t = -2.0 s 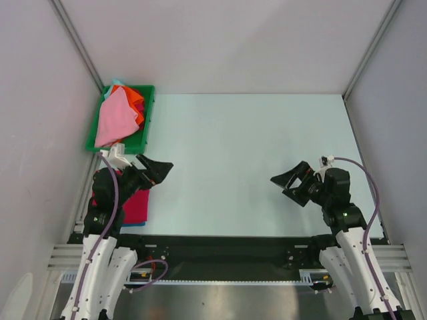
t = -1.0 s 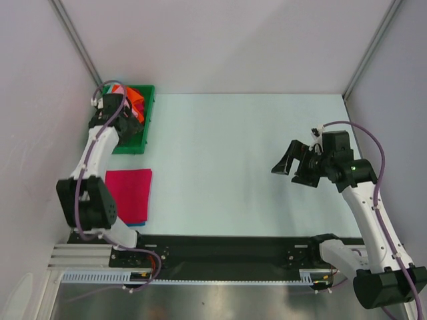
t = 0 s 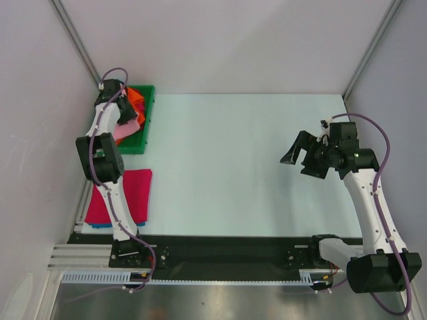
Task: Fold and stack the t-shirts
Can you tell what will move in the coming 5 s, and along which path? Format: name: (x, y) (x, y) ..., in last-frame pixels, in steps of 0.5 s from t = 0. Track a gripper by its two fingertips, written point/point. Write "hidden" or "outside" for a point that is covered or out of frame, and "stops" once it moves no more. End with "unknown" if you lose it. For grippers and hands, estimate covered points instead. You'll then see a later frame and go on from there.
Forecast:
pink t-shirt: (117, 119) (118, 119) (122, 118) (133, 118) (150, 119) (204, 159) (246, 191) stops
robot's left gripper: (127, 122)/(134, 119) (129, 124)/(138, 118) (134, 118)/(134, 118) (129, 101)/(129, 101) (177, 81)/(177, 81) (213, 182)/(233, 183) (202, 182)/(217, 181) (187, 181)/(201, 178) (197, 179)/(200, 179) (198, 183)/(199, 182) (199, 183)/(200, 183)
robot's right gripper: (282, 161)/(301, 171) (282, 160)/(301, 171) (281, 160)/(299, 171) (268, 159)/(288, 166) (264, 169)/(284, 175) (266, 184)/(285, 191) (268, 194)/(285, 201) (249, 192)/(266, 196) (232, 160)/(246, 161) (214, 162)/(221, 163) (217, 166)/(217, 166)

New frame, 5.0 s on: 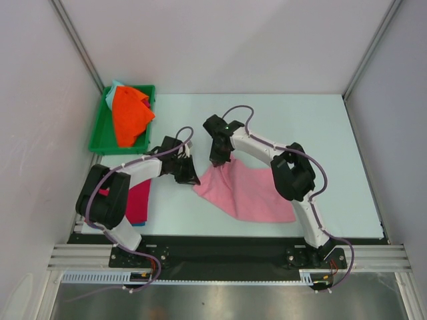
pink t-shirt: (246, 191) (206, 149) (160, 155) (219, 194) (225, 199) (230, 203) (230, 203) (231, 203) (206, 156) (165, 151) (183, 145)
robot's left gripper: (199, 183)/(199, 183) (172, 113)/(172, 113) (189, 124)/(189, 124) (270, 181)/(271, 181) (234, 183)/(251, 190) (218, 202)/(236, 207) (224, 200)/(233, 202) (225, 189)/(225, 189) (174, 96)/(174, 96) (40, 82)/(40, 82) (138, 37)/(138, 37)
robot's right gripper: (216, 165)/(216, 165) (186, 96)/(186, 96) (246, 82)/(246, 82) (309, 156)/(309, 156) (286, 175)/(299, 183) (282, 197)/(296, 207) (286, 200)/(295, 207) (287, 201)/(288, 202) (267, 171)/(267, 171) (269, 156)/(269, 156) (270, 149)/(270, 149)

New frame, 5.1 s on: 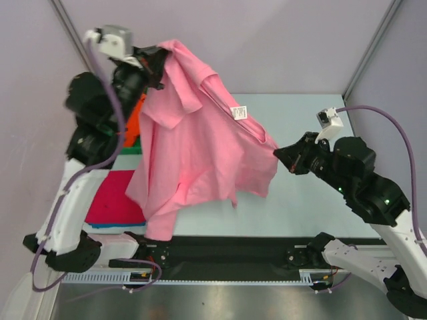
pink t-shirt: (195, 141) (237, 162) (244, 165) (251, 168) stops
robot's left gripper: (168, 44)/(168, 44) (239, 103)/(239, 103) (229, 90)/(247, 91) (188, 138)/(202, 138) (172, 205)/(182, 194) (174, 216)/(176, 204) (175, 213)/(176, 203) (176, 214)/(177, 207) (177, 208)/(177, 208) (175, 213)/(178, 203) (177, 212)/(180, 204)
robot's right gripper: (275, 150)/(275, 150) (307, 167)/(307, 167) (319, 170)/(319, 170) (332, 161)/(334, 163) (293, 154)/(309, 161) (293, 168)/(307, 175) (292, 170)/(307, 177) (292, 169)/(306, 176) (291, 171)/(306, 179) (296, 189)/(307, 199) (297, 190)/(308, 200)

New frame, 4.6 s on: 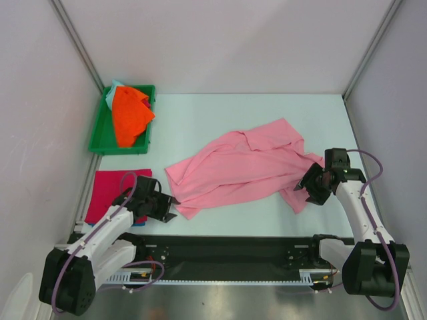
pink t-shirt: (251, 168) (251, 168) (251, 168) (252, 167) (252, 166) (252, 165) (251, 161) (243, 124) (268, 97) (261, 163) (258, 174)
robot's left gripper: (175, 214)/(178, 203) (178, 212)/(180, 204) (179, 208)/(181, 203) (178, 198)/(178, 198) (178, 186)/(178, 186) (179, 182)/(179, 182) (175, 175)/(175, 175) (160, 105)/(160, 105) (148, 60)/(148, 60) (59, 89)/(59, 89) (177, 97)/(177, 97)
robot's right gripper: (295, 189)/(306, 199) (298, 192)/(309, 201) (299, 195)/(310, 205) (301, 197)/(310, 205) (299, 209)/(305, 216) (294, 209)/(299, 215) (304, 200)/(304, 200) (355, 80)/(355, 80) (418, 32)/(418, 32) outside (355, 68)/(355, 68)

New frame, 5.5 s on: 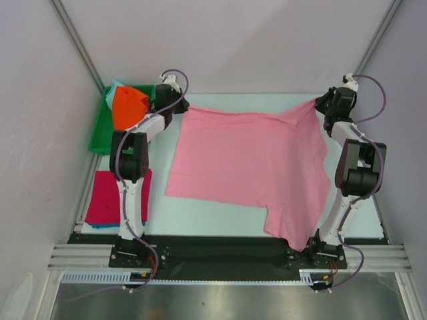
pink t-shirt: (256, 163) (256, 164) (257, 169) (257, 173) stops
robot's left gripper: (188, 104)/(188, 104) (189, 106)/(189, 106) (184, 117)/(184, 117) (183, 137)/(183, 137) (181, 142)/(181, 142) (180, 145)/(180, 145) (180, 148)/(180, 148) (176, 149)/(181, 148) (180, 135)/(188, 133) (187, 138)/(194, 136) (186, 142)/(193, 139)
robot's right gripper: (318, 99)/(318, 99) (315, 101)/(315, 101) (319, 121)/(319, 121) (323, 140)/(323, 140) (323, 146)/(323, 146) (321, 153)/(321, 153) (321, 154)/(321, 154) (320, 167)/(322, 169) (319, 149)/(329, 159) (322, 138)/(326, 141) (323, 141)/(325, 143)

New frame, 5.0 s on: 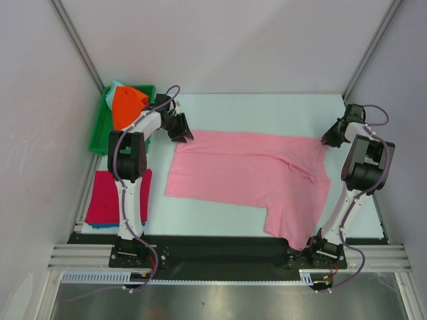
robot's left gripper: (186, 142)/(193, 139) (186, 142)/(192, 139) (182, 144)/(189, 141) (182, 144)/(189, 141) (182, 144)/(189, 141) (178, 146)/(185, 143) (182, 164)/(190, 162) (177, 170)/(185, 168) (177, 169)/(185, 168) (178, 169)/(186, 167) (176, 173)/(184, 172)
robot's right gripper: (323, 141)/(325, 143) (326, 138)/(330, 142) (322, 136)/(327, 141) (322, 140)/(323, 141) (327, 138)/(332, 144) (305, 144)/(313, 147) (288, 175)/(292, 176) (296, 159)/(301, 162) (298, 145)/(307, 149) (297, 159)/(301, 161) (291, 161)/(296, 163)

